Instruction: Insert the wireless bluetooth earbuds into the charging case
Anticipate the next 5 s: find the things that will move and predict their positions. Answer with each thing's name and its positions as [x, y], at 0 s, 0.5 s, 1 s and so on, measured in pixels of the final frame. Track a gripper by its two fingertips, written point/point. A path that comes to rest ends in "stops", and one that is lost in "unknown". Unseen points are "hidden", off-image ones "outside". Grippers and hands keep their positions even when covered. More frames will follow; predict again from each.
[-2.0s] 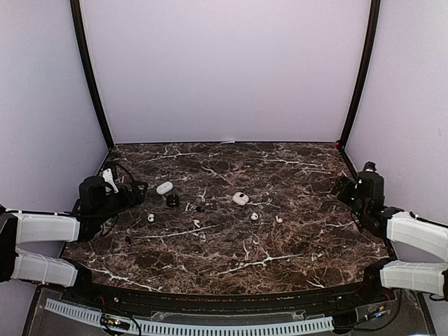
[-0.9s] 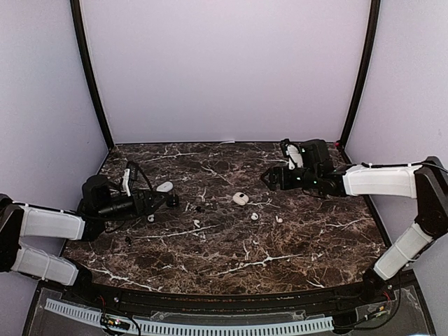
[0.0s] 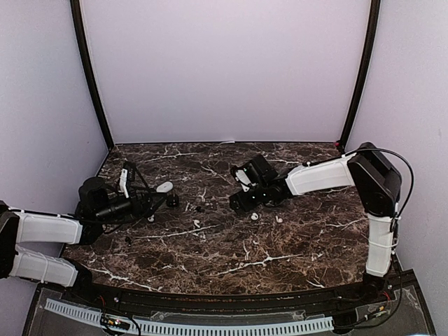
left gripper: [167, 194]/[154, 211] [167, 194]/[154, 211] [167, 194]/[154, 211] [167, 194]/[154, 211] [167, 193]/[154, 210] [167, 193]/[154, 210] [167, 193]/[154, 210] [167, 193]/[154, 209] [167, 192]/[154, 209] [164, 191]/[152, 209] [154, 189]/[145, 208]
right gripper: [237, 212]/[230, 200] [236, 212]/[230, 202] [237, 211]/[231, 198] [237, 223]/[230, 211] [236, 236]/[229, 224] [235, 248]/[228, 237] [240, 251]/[232, 239] [246, 253]/[237, 240] [244, 258]/[237, 241] [252, 249]/[243, 232] [269, 242]/[257, 223]

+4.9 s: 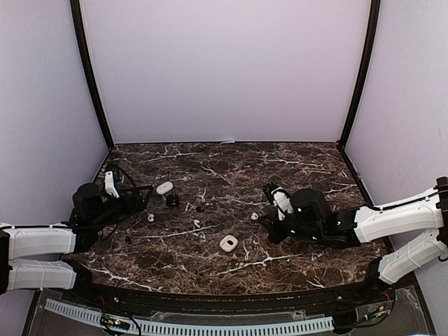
cream earbud charging case: [228, 244] [228, 244] [227, 242] [226, 239] [226, 239] [227, 239] [227, 239] [226, 238] [224, 237] [222, 234] [221, 233]
left gripper: [153, 187]/[145, 207] [157, 197]/[145, 215] [163, 206]/[150, 222] [170, 214]/[158, 228] [188, 223]/[178, 232] [197, 226]/[188, 234] [197, 226]/[189, 233] [197, 227]/[190, 234] [201, 230]/[202, 236] [208, 230]/[209, 236] [215, 229]/[216, 237]
right gripper: [270, 239]/[258, 220] [264, 252]/[251, 239] [252, 256]/[238, 246] [234, 256]/[221, 245] [239, 245]/[229, 236] [241, 253]/[233, 245] [235, 256]/[226, 247] [231, 251]/[224, 243] [227, 247]/[225, 238] [225, 244]/[223, 234] [223, 242]/[222, 232]

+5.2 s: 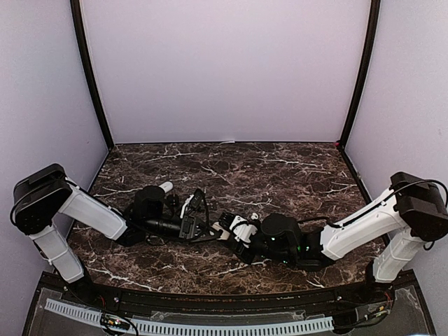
cream earbud charging case: [221, 232] [220, 233] [214, 227] [204, 222] [210, 229] [213, 233] [213, 236] [216, 238] [198, 217] [173, 195] [158, 186]
left gripper: [218, 229]/[219, 237] [218, 230]/[219, 237] [212, 228]/[212, 234] [204, 223]/[204, 230] [208, 229]/[209, 236] [212, 233]/[213, 240] [212, 235]/[213, 242] [213, 238]/[214, 245] [196, 219]/[197, 226] [174, 200]/[176, 205] [159, 191]/[163, 195]
right gripper: [222, 242]/[222, 230] [223, 245]/[221, 228] [225, 232]/[224, 228] [224, 204]/[221, 201] [227, 233]/[224, 229] [224, 238]/[222, 234] [221, 239]/[219, 236] [228, 225]/[225, 221] [231, 218]/[227, 214] [221, 213]/[217, 209] [206, 219]/[200, 213]

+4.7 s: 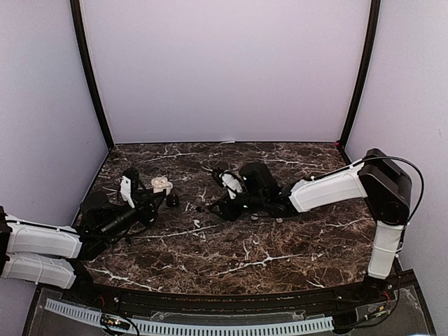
cream earbud charging case: [161, 186] [155, 186] [155, 187] [157, 189] [161, 191] [176, 199] [187, 205] stops
white earbud: [197, 223] [197, 223] hidden hidden hidden hidden hidden [255, 247] stops
left gripper: [162, 191]/[165, 195] [157, 191]/[161, 195] [157, 192]/[161, 195] [158, 193]/[162, 197] [163, 195]/[166, 200] [177, 202]/[178, 208] [188, 209]/[188, 215] stops
right gripper: [212, 212]/[208, 207] [200, 226]/[193, 219] [199, 229]/[193, 222] [201, 233]/[195, 226] [213, 239]/[207, 233] [245, 249]/[240, 243] [257, 252]/[252, 245] [255, 246]/[248, 240] [255, 242]/[248, 238] [257, 240]/[252, 240] [257, 243]/[251, 243]

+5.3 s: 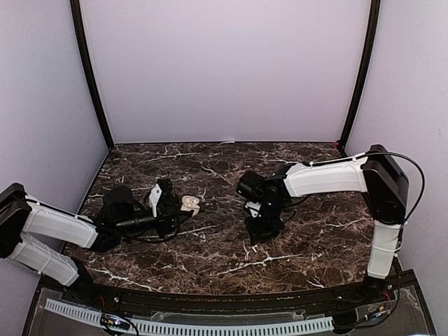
cream earbud charging case: [190, 205] [190, 205] [190, 208] [191, 210] [192, 213] [192, 216] [193, 219] [194, 221] [194, 224] [195, 227] [195, 228]
white earbud: [255, 247] [255, 247] [249, 244] [243, 240] [237, 236] [231, 233] [225, 229] [219, 225] [213, 222] [207, 218] [204, 218]
left gripper: [190, 209]/[190, 215] [190, 209]/[190, 215] [190, 211]/[191, 218] [190, 213]/[192, 220] [191, 216]/[192, 223] [191, 218]/[193, 226] [191, 220]/[194, 229] [192, 223]/[194, 232] [192, 225]/[195, 234] [192, 227]/[196, 237] [193, 228]/[196, 238]
right gripper: [256, 244]/[251, 244] [257, 247]/[251, 247] [251, 244]/[246, 243] [245, 241]/[240, 239] [238, 238]/[235, 236] [232, 234]/[229, 232] [226, 231]/[224, 228] [220, 228]/[219, 224] [213, 225]/[213, 220] [207, 222]/[208, 216] [204, 221]/[205, 215]

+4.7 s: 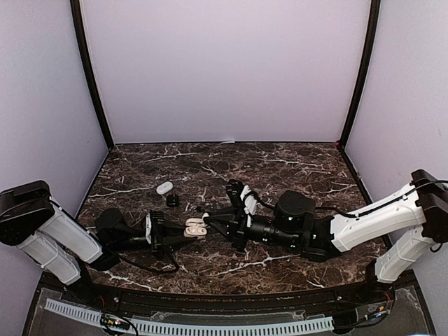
white earbud: [205, 217] [204, 218] [203, 219] [202, 220] [201, 220] [199, 221] [198, 222] [197, 223] [195, 224] stops
right gripper: [205, 220]/[206, 215] [204, 221]/[205, 216] [202, 222]/[204, 216] [201, 223]/[203, 217] [200, 224]/[202, 218] [199, 225]/[201, 219] [197, 226]/[200, 219] [196, 226]/[199, 220] [194, 227]/[198, 221] stops

